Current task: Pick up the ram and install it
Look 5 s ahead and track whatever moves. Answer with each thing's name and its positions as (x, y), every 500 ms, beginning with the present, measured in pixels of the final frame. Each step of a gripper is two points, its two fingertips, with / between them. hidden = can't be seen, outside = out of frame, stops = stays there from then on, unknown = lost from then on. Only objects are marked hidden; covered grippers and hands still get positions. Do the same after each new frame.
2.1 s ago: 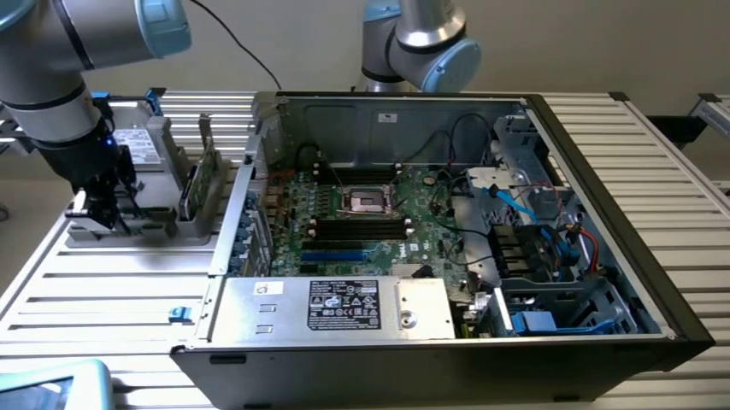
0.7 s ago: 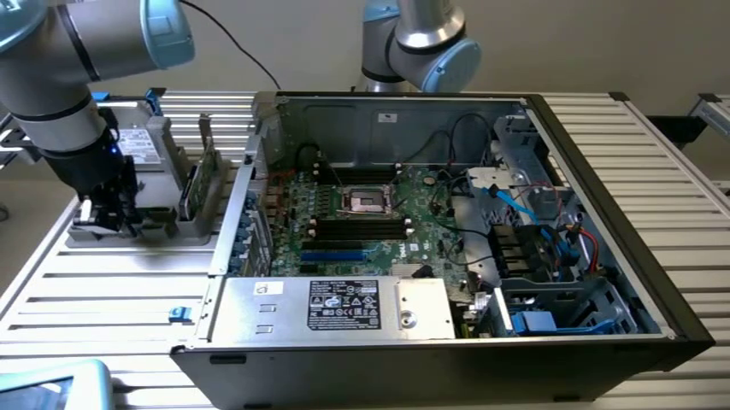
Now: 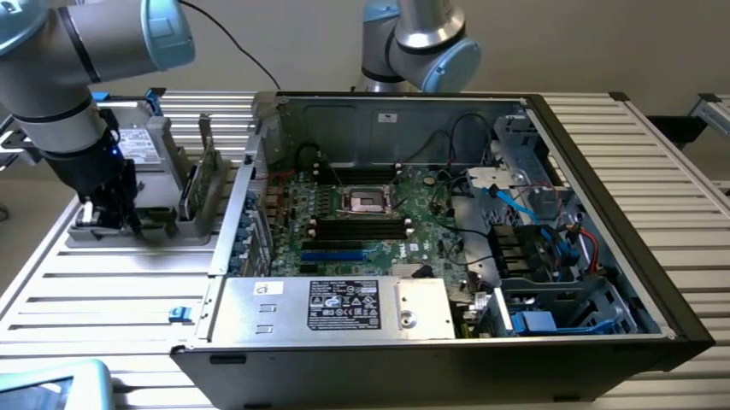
green RAM stick: (122, 227) (122, 227) (121, 226) (116, 220) (108, 212) (99, 202) (92, 190) (86, 178) (84, 165) (91, 154) (98, 143)
gripper: (132, 226)/(129, 233) (131, 229)/(130, 231) (130, 226)/(129, 228) (126, 218)/(125, 220) (120, 209)/(119, 211) (113, 198)/(112, 200) (106, 187)/(105, 189) (102, 175)/(100, 177) (99, 161)/(98, 163) (102, 147)/(101, 149) (112, 137)/(111, 139)

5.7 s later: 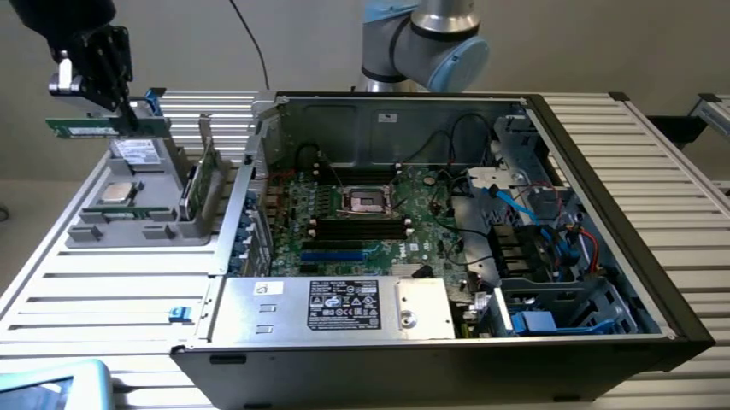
green RAM stick: (108, 128) (120, 119) (131, 111) (143, 105) (163, 102) (182, 101) (203, 100) (224, 100) (243, 100) (265, 101) (287, 103)
gripper: (128, 124)/(127, 126) (140, 115)/(139, 117) (152, 108)/(150, 110) (165, 101)/(164, 104) (184, 99)/(184, 101) (204, 98)/(204, 100) (225, 97)/(224, 100) (245, 97)/(245, 100) (265, 97)/(265, 100) (285, 98)/(285, 100) (305, 100)/(305, 102)

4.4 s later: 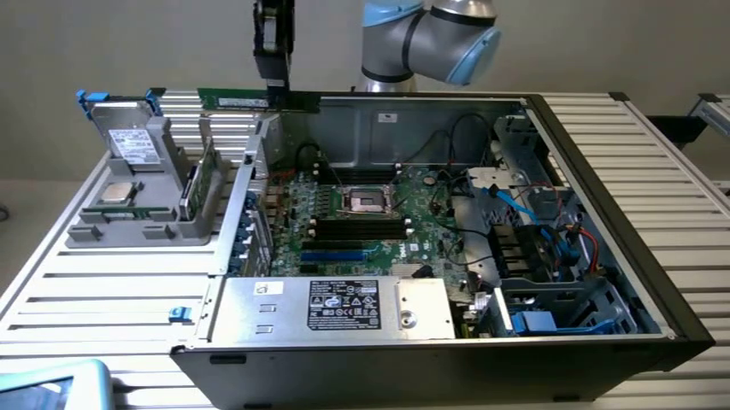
green RAM stick: (260, 100) (283, 103) (303, 106) (322, 109) (330, 112) (337, 115) (343, 120) (349, 125) (352, 130) (354, 135) (355, 139)
gripper: (281, 98)/(281, 100) (301, 99)/(301, 101) (321, 103)/(321, 105) (338, 107)/(338, 109) (349, 109)/(349, 111) (357, 111)/(357, 113) (361, 115)/(361, 117) (366, 121)/(366, 123) (370, 127)/(370, 129) (370, 134)/(370, 136) (371, 135)/(371, 138)

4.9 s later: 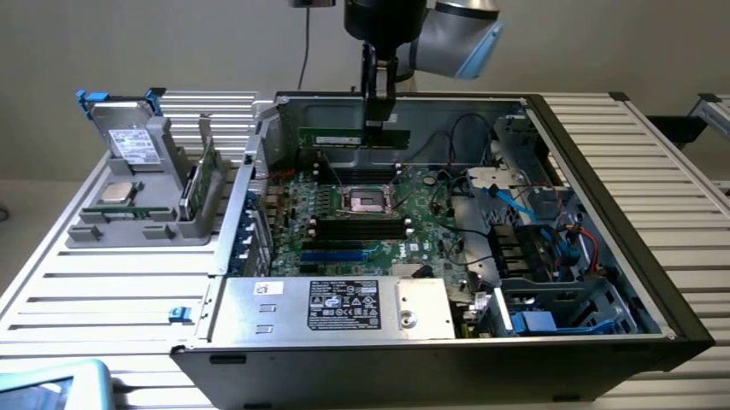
green RAM stick: (355, 139) (356, 136) (360, 132) (366, 129) (366, 129) (366, 129) (366, 132) (366, 136) (366, 139) (366, 143) (366, 147)
gripper: (371, 136)/(371, 138) (372, 132)/(372, 134) (377, 128)/(377, 130) (382, 126)/(382, 128) (382, 126)/(382, 128) (382, 126)/(383, 128) (382, 126)/(382, 128) (382, 128)/(382, 130) (382, 133)/(382, 135) (381, 140)/(382, 142) (381, 145)/(381, 147)

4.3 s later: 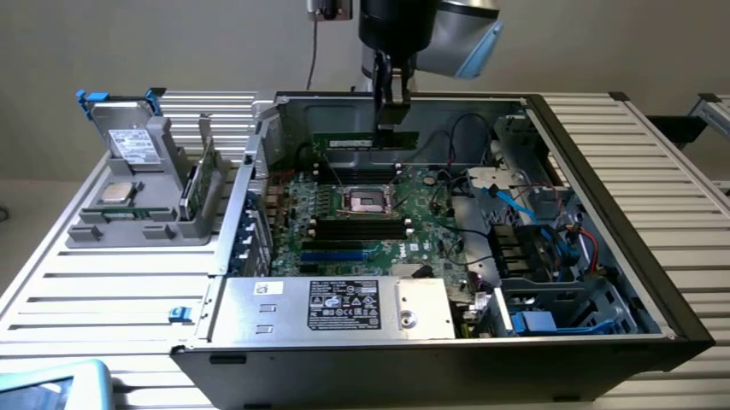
green RAM stick: (366, 141) (366, 145) (365, 149) (365, 153) (364, 158) (362, 163) (361, 168) (360, 172) (360, 173) (360, 177) (361, 181)
gripper: (381, 137)/(382, 139) (381, 143)/(381, 145) (381, 148)/(381, 150) (381, 149)/(381, 151) (377, 154)/(377, 156) (376, 160)/(376, 162) (376, 166)/(376, 168) (375, 169)/(375, 172) (375, 171)/(375, 173) (375, 173)/(375, 175) (376, 177)/(376, 179)

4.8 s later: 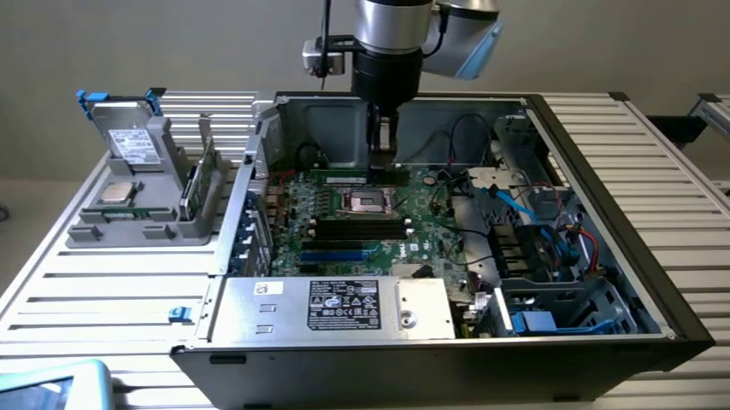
green RAM stick: (360, 179) (361, 184) (361, 189) (361, 193) (362, 198) (362, 202) (362, 205) (362, 207) stops
gripper: (375, 175)/(375, 177) (376, 179)/(376, 181) (375, 185)/(375, 187) (376, 191)/(377, 193) (376, 196)/(376, 198) (376, 199)/(376, 201) (376, 202)/(376, 204) (376, 203)/(376, 205) (376, 204)/(376, 206) stops

